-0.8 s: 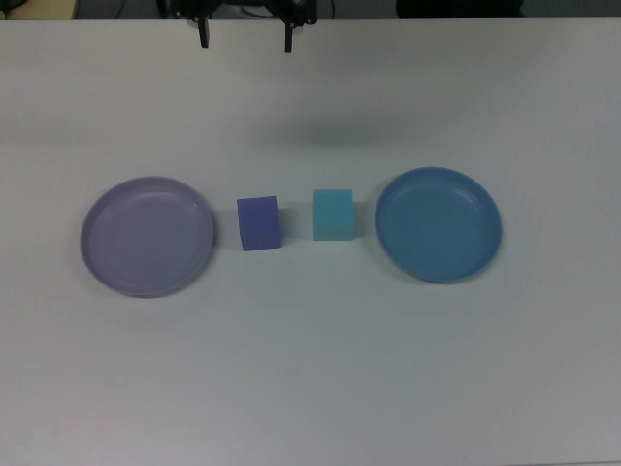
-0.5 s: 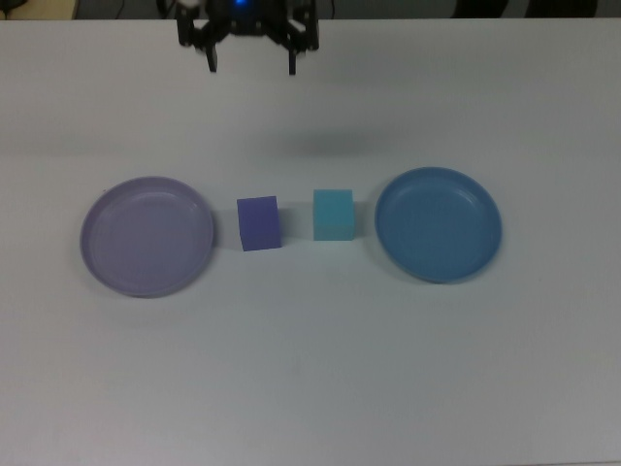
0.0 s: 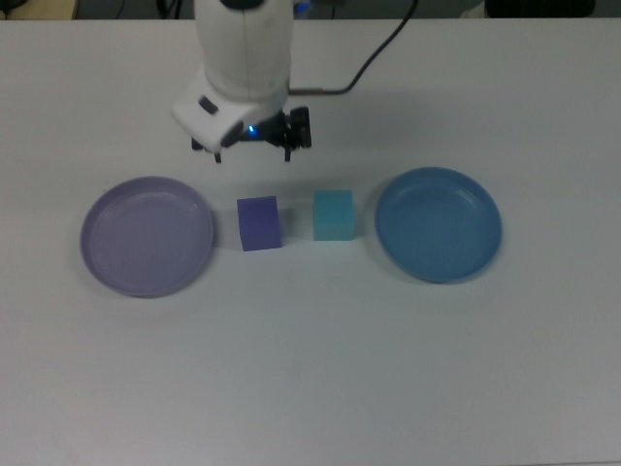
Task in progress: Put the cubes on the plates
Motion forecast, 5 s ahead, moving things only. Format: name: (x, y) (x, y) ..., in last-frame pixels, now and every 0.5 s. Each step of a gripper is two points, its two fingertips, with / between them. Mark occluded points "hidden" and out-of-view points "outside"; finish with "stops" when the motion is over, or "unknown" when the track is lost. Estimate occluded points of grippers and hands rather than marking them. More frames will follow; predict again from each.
purple cube: (259, 223) (259, 223) (261, 228) (196, 214) (148, 214) (167, 215) stops
teal cube: (334, 215) (334, 215) (334, 215) (334, 215) (334, 215) (334, 215) (334, 215) (327, 217) (327, 217) (386, 212) (429, 213)
gripper: (223, 157)/(285, 156) (237, 206)/(293, 203) (246, 217)/(282, 215) (185, 201)/(224, 204) (132, 194)/(172, 202) (195, 187)/(253, 192) (308, 194)/(364, 186) (307, 207)/(351, 201) (313, 207)/(342, 203) (339, 197)/(367, 193) (425, 195)/(453, 189)

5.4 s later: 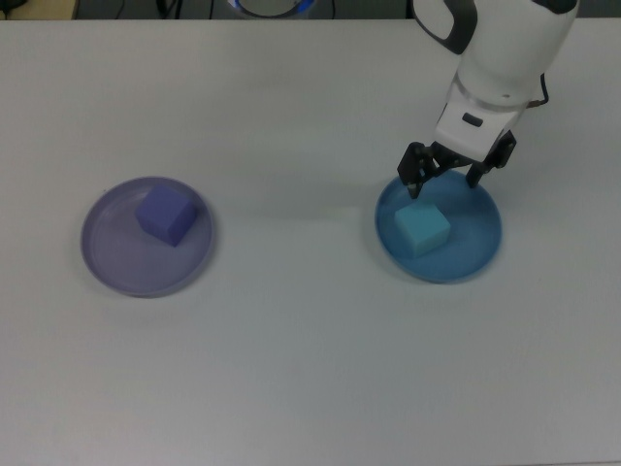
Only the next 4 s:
gripper: (416, 194)/(467, 185) (308, 136)/(373, 146) (249, 36)/(320, 44) (212, 29)/(283, 38) (219, 37)/(290, 42) (217, 39)/(288, 43) stops

